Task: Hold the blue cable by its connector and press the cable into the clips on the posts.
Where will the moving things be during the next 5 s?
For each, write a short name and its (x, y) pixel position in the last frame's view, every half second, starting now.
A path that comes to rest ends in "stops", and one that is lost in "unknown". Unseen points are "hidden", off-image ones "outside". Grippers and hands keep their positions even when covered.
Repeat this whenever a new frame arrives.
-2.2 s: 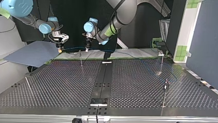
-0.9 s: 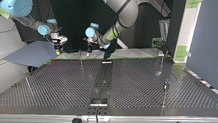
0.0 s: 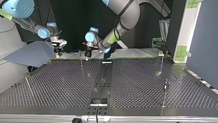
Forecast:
blue cable: (132, 61) (133, 62) (133, 62) (133, 62) (133, 62) (133, 61) (132, 58) (131, 56) stops
robot's left gripper: (87, 60) (90, 58) (90, 60) (89, 61) (90, 60) (90, 59) (88, 56) (85, 51) (84, 49) (82, 49) (82, 49)
robot's right gripper: (60, 56) (60, 58) (61, 59) (61, 60) stops

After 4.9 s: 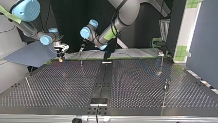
blue cable: (130, 56) (130, 54) (130, 54) (129, 51) (129, 53) (129, 51) (129, 52) (129, 51) stops
robot's left gripper: (82, 49) (82, 49) (83, 49) (83, 47) (83, 44) (85, 37) (79, 37) (83, 39) (90, 42) (89, 43) (89, 47)
robot's right gripper: (63, 59) (63, 59) (63, 57) (65, 53) (64, 53) (64, 54) (64, 54) (66, 55) stops

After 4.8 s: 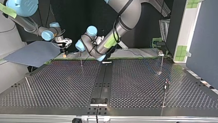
robot's left gripper: (88, 45) (88, 49) (88, 47) (91, 43) (91, 40) (87, 41) (86, 44) (90, 44) (91, 45) (95, 45) (97, 43)

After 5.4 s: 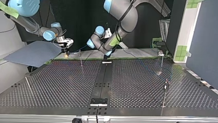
robot's left gripper: (99, 40) (100, 39) (100, 37) (95, 39) (94, 39) (94, 44) (93, 48) (90, 52) (90, 48) (88, 49) (88, 51)
robot's right gripper: (68, 55) (68, 55) (68, 55) (68, 55) (69, 55) (67, 55) (65, 55) (63, 54) (61, 54) (63, 52) (64, 52)

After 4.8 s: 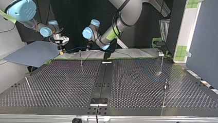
blue cable: (130, 56) (130, 55) (130, 57) (130, 58) (130, 58) (130, 58) (130, 59) (129, 60) (129, 61) stops
robot's left gripper: (87, 51) (89, 51) (89, 52) (88, 53) (88, 53) (88, 54) (89, 56) (91, 58) (91, 60) stops
robot's right gripper: (64, 52) (64, 52) (61, 54) (59, 54) (59, 54) (58, 55) (58, 56) (56, 58) (56, 60) (56, 61) (58, 61)

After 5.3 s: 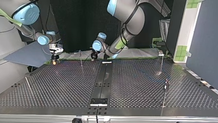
blue cable: (129, 63) (128, 63) (128, 63) (127, 63) (127, 64) (127, 65) (127, 65) (127, 64) (127, 63) (126, 59) (125, 59)
robot's left gripper: (93, 60) (92, 60) (92, 60) (93, 62) (94, 63) (95, 64) (95, 64) (95, 63) (92, 60) (88, 53) (86, 53)
robot's right gripper: (57, 62) (60, 62) (59, 62) (55, 64) (54, 65) (53, 66) (54, 66) (54, 66) (55, 66) stops

